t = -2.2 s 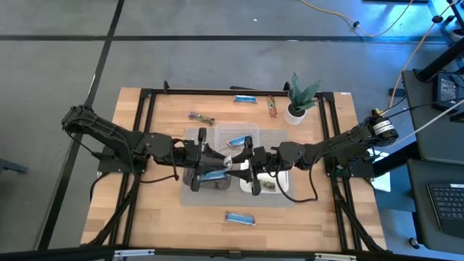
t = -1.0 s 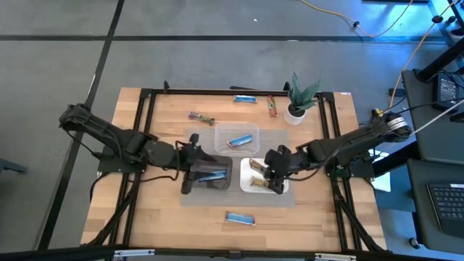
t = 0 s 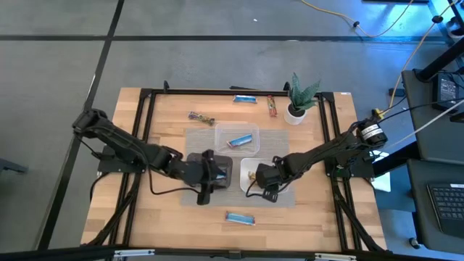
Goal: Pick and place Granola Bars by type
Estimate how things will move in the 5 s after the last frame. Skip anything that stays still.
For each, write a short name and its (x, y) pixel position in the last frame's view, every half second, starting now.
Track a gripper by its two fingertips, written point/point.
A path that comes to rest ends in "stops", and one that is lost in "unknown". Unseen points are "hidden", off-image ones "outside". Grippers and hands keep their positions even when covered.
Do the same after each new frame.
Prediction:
blue granola bar: (240, 218) (240, 218) (240, 218) (240, 218) (240, 218) (240, 218) (240, 218) (240, 219) (240, 219) (240, 221) (237, 206)
robot's left gripper: (227, 176)/(226, 187) (227, 177)/(227, 188) (229, 177)/(229, 188) (229, 178)/(228, 188) (226, 181)/(226, 192) (224, 182)/(223, 193) (224, 183)/(223, 193) (224, 183)/(223, 193) (224, 182)/(223, 193) (224, 183)/(223, 194) (219, 191)/(216, 201)
robot's right gripper: (267, 186)/(269, 180) (267, 189)/(269, 182) (266, 188)/(269, 179) (261, 185)/(264, 171) (249, 223)/(249, 207) (242, 229)/(243, 214) (244, 227)/(245, 213) (243, 227)/(245, 213) (245, 224)/(245, 215) (244, 224)/(244, 217) (238, 216)/(237, 208)

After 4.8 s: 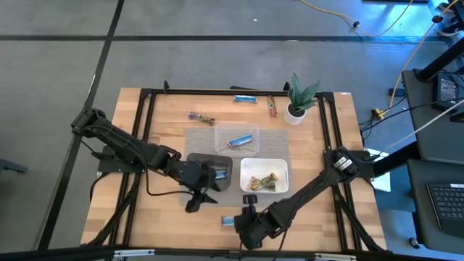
blue granola bar: (236, 221) (239, 183) (236, 156) (238, 145) (240, 145) (241, 146) stops
robot's left gripper: (221, 191)/(218, 202) (214, 191)/(210, 201) (213, 189)/(209, 199) (216, 183)/(213, 193) (218, 179)/(215, 190) (215, 162)/(211, 173) (203, 130)/(203, 140) (197, 115)/(196, 124) (196, 113)/(194, 121) (203, 109)/(201, 117) (201, 105)/(201, 114)
robot's right gripper: (241, 223)/(241, 216) (243, 186)/(243, 179) (248, 152)/(248, 145) (245, 138)/(244, 131) (245, 142)/(245, 136) (240, 150)/(241, 142) (243, 141)/(245, 133) (253, 132)/(256, 123) (260, 143)/(262, 133) (264, 144)/(267, 136) (264, 144)/(267, 136)

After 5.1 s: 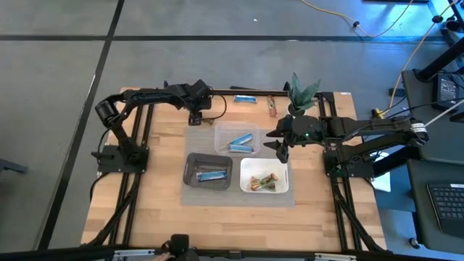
purple granola bar: (202, 118) (202, 118) (202, 118) (201, 117) (200, 116) (200, 117) (201, 119) (205, 122) (208, 124) (210, 132) (210, 147)
robot's left gripper: (200, 104)/(201, 113) (204, 108)/(203, 118) (203, 109)/(203, 120) (197, 116)/(197, 126) (191, 119)/(192, 129) (193, 121)/(194, 127) (194, 122)/(194, 127) (194, 120)/(194, 124) (198, 113)/(199, 117) (206, 144)/(206, 149) (208, 162)/(208, 167)

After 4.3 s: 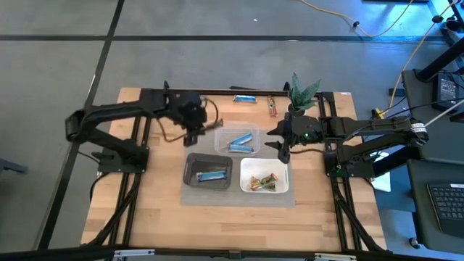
purple granola bar: (210, 126) (210, 141) (210, 156) (210, 168) stops
robot's left gripper: (205, 129)/(205, 133) (207, 156)/(207, 161) (208, 166)/(208, 171) (205, 172)/(206, 177) (204, 172)/(204, 180) (206, 145)/(207, 155) (201, 122)/(204, 131) (199, 115)/(202, 125) stops
robot's right gripper: (265, 144)/(267, 134) (266, 144)/(268, 134) (266, 144)/(268, 135) (266, 144)/(268, 135) (261, 141)/(263, 132) (260, 108)/(265, 102) (257, 93)/(264, 88) (246, 89)/(256, 82) (244, 96)/(254, 89) (243, 103)/(253, 96) (246, 106)/(255, 100)

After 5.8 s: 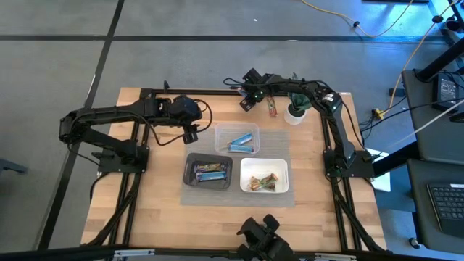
blue-backed gold granola bar: (247, 95) (246, 97) (244, 104) (249, 134) (260, 162) (262, 167) stops
robot's right gripper: (249, 104)/(252, 102) (249, 106)/(250, 105) (247, 111)/(248, 109) (260, 146)/(261, 143) (272, 174)/(273, 171) (276, 179)/(276, 176) (274, 182)/(275, 176) (258, 154)/(263, 147) (254, 111)/(261, 107) (259, 100)/(269, 94) (256, 91)/(269, 84)

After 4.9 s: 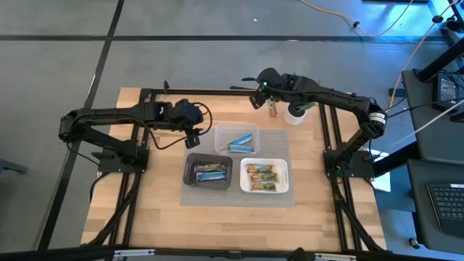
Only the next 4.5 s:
red granola bar: (272, 106) (272, 106) (272, 106) (272, 106) (272, 106) (271, 106) (271, 106) (264, 105) (241, 113) (238, 133)
robot's right gripper: (257, 94)/(269, 86) (255, 97)/(266, 91) (261, 100)/(271, 96) (266, 100)/(277, 97) (266, 103)/(276, 101) (266, 107)/(276, 105) (269, 107)/(274, 105) (266, 108)/(269, 106) (238, 108)/(240, 105) (235, 138)/(235, 134)

